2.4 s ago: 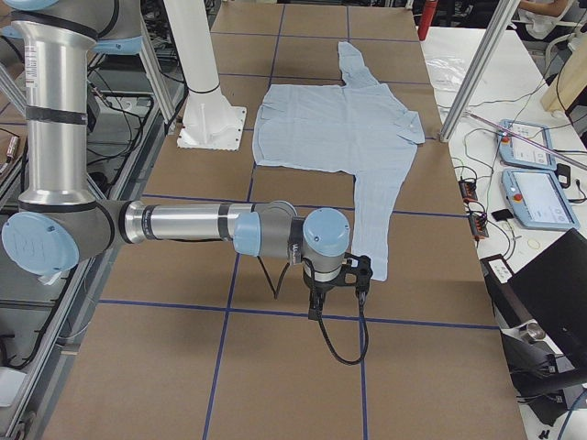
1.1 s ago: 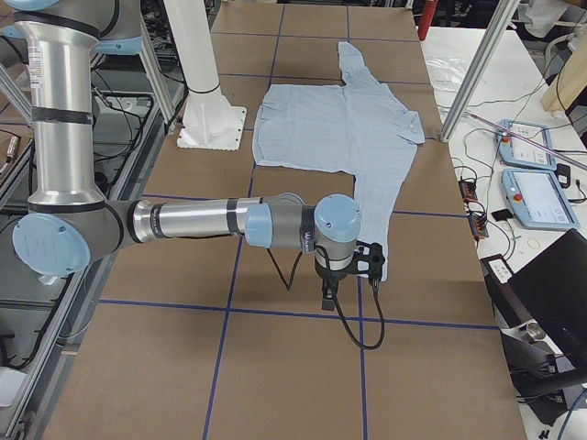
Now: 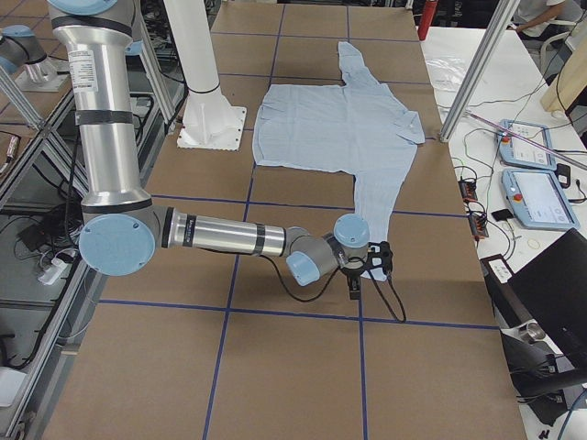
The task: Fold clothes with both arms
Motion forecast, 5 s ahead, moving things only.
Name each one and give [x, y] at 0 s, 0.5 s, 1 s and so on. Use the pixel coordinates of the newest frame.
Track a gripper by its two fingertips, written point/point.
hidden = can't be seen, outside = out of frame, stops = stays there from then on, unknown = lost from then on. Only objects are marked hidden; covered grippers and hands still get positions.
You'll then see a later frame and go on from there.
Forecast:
light blue shirt: [345, 139] [345, 139] [345, 139] [345, 139] [345, 139] [345, 139] [345, 139] [344, 136] [343, 133] [341, 129] [340, 125]
robot's right gripper: [352, 266]/[354, 294] [354, 259]/[358, 284] [355, 258]/[359, 281] [358, 259]/[361, 278] [358, 261]/[361, 278] [358, 264]/[360, 276] [359, 270]/[359, 270] [366, 257]/[366, 257] [385, 201]/[385, 201] [395, 136]/[395, 136] [386, 82]/[386, 83]

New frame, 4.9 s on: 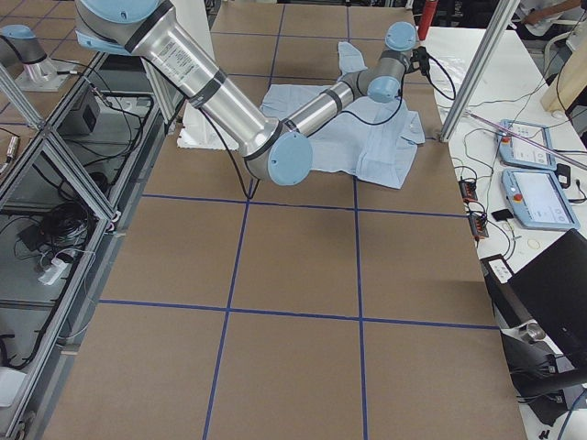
robot's left gripper: outside/[348, 7] [354, 1]/[348, 9] [353, 1]/[348, 9] [354, 2]/[348, 9] [355, 3]/[350, 11] [348, 19]/[347, 26] [342, 33]/[343, 41] [340, 39]/[341, 46] stops
robot's right gripper: [390, 92]/[390, 93] [375, 80]/[375, 80] [364, 85]/[364, 85] [362, 68]/[364, 76] [360, 66]/[364, 82] [358, 86]/[360, 100] [360, 105]/[363, 119] [360, 113]/[363, 128] stops

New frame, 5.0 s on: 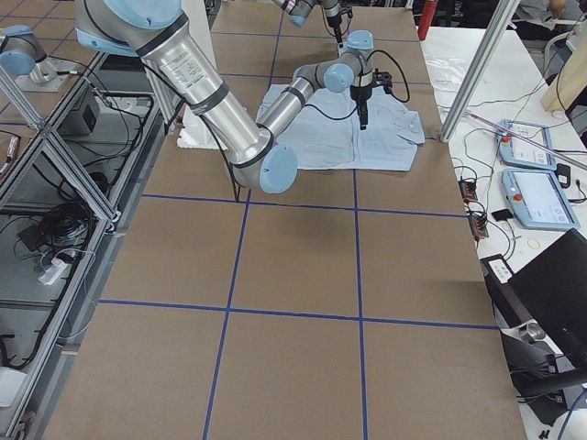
robot's left gripper: [340, 41]/[341, 48] [340, 41]/[341, 48] [340, 40]/[341, 47] [340, 40]/[342, 46] [340, 40]/[341, 46] [341, 43]/[341, 45] [345, 42]/[345, 42] [362, 33]/[362, 33] [377, 46]/[377, 46] [385, 66]/[385, 66] [367, 99]/[368, 99]
robot's right gripper: [359, 114]/[363, 129] [359, 114]/[362, 129] [359, 114]/[363, 129] [359, 114]/[363, 129] [359, 114]/[363, 130] [359, 115]/[362, 130] [359, 116]/[362, 132] [354, 135]/[358, 152] [350, 162]/[355, 180] [349, 173]/[354, 191] [349, 173]/[354, 192]

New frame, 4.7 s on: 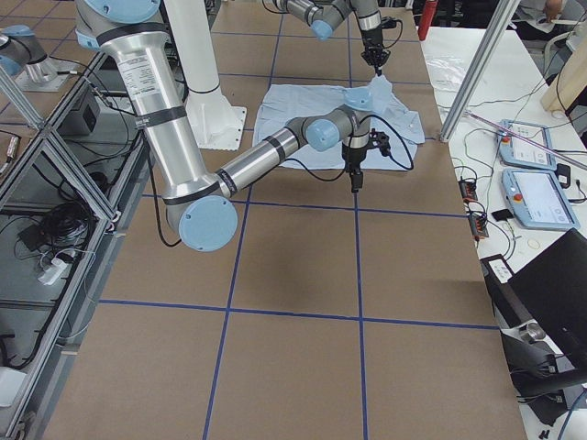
robot's left gripper: [378, 77]/[379, 77] [359, 120]/[359, 120] [344, 142]/[350, 144] [341, 137]/[352, 142] [330, 114]/[336, 120] [314, 85]/[316, 91] [308, 73]/[308, 80] stops
robot's right gripper: [349, 173]/[354, 192] [349, 174]/[354, 192] [349, 173]/[355, 191] [350, 171]/[355, 189] [338, 159]/[339, 177] [308, 152]/[304, 169] [280, 149]/[277, 165] [270, 151]/[267, 167] [266, 154]/[263, 169] [263, 157]/[260, 170] [262, 159]/[260, 169]

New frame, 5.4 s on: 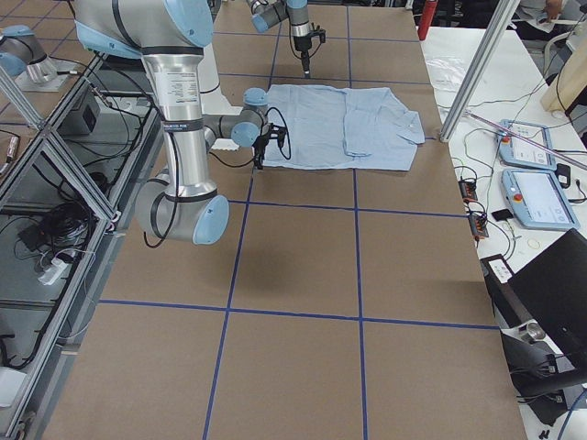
robot's left gripper: [308, 72]/[308, 79] [308, 72]/[308, 79] [308, 72]/[308, 80] [308, 73]/[308, 80] [308, 73]/[308, 80] [308, 72]/[308, 80] [297, 73]/[299, 79] [278, 80]/[281, 87] [273, 83]/[275, 91] stops
robot's right gripper: [262, 160]/[260, 169] [262, 162]/[261, 168] [264, 163]/[263, 168] [264, 164]/[263, 169] [264, 165]/[263, 167] [264, 162]/[264, 162] [266, 158]/[266, 158] stops

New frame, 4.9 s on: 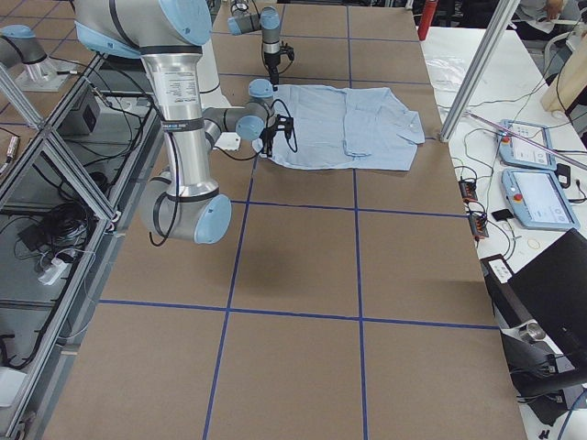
light blue shirt: [337, 128] [337, 128] [337, 128] [338, 128] [340, 127] [343, 126] [345, 126] [347, 126] [353, 126] [359, 126] [365, 126]
robot's left gripper: [273, 85]/[275, 91] [273, 86]/[275, 91] [273, 87]/[275, 91] [275, 89]/[275, 89] [273, 84]/[273, 84] [275, 82]/[275, 82] [280, 80]/[280, 80] [283, 79]/[283, 79] [291, 75]/[291, 76] [314, 67]/[314, 67] [335, 64]/[335, 65]
robot's right gripper: [270, 156]/[270, 156] [270, 156]/[270, 156] [270, 157]/[270, 157] [272, 156]/[272, 156] [276, 152]/[276, 152] [280, 150]/[280, 150] [284, 150]/[284, 150] [289, 150]/[289, 150] [296, 146]/[296, 146] [317, 141]/[317, 141] [342, 141]/[342, 141]

